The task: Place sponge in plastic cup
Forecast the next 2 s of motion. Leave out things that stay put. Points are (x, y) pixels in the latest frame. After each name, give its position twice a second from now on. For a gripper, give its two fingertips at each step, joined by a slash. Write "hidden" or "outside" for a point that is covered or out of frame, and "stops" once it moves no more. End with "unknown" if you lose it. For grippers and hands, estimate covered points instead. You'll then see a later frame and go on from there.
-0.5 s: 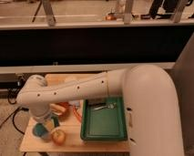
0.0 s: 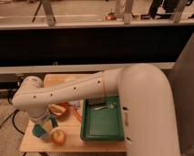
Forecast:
green sponge: (45, 126) (40, 128) (38, 127) (37, 127) (37, 127)
robot's right gripper: (42, 132)/(40, 131) (35, 134)/(34, 133) (34, 133)/(33, 133) (35, 135)/(30, 132) (40, 138)/(24, 128)

